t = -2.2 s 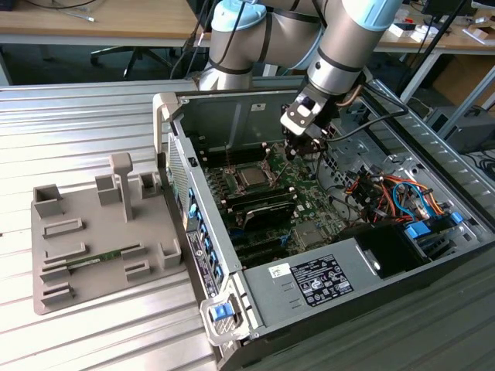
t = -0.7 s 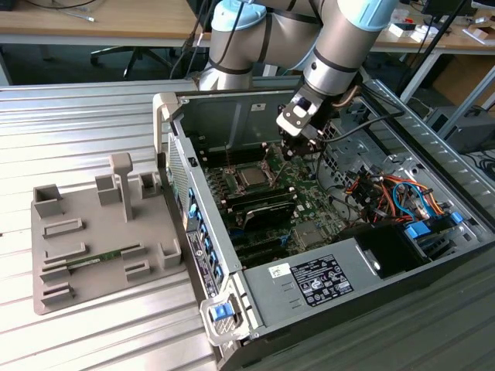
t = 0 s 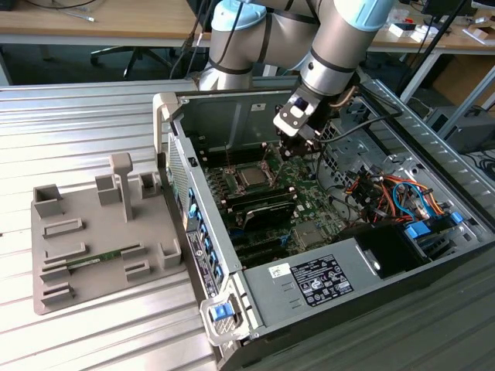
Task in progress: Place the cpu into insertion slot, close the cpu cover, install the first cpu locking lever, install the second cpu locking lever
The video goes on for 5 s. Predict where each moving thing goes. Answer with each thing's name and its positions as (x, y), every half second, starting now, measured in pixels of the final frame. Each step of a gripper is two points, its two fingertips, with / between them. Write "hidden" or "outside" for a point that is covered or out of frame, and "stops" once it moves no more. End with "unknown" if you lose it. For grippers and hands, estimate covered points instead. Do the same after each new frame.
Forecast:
metal CPU socket cover: (273, 162) (270, 162) (264, 166) (254, 174) stops
gripper: (283, 159)/(283, 159) (282, 159)/(282, 159) (280, 159)/(280, 159) (279, 160)/(279, 160) (279, 160)/(278, 160) (276, 160)/(276, 160) (272, 161)/(272, 161) (268, 162)/(267, 162) (265, 163)/(265, 163) (263, 164)/(263, 164) (260, 165)/(260, 164)

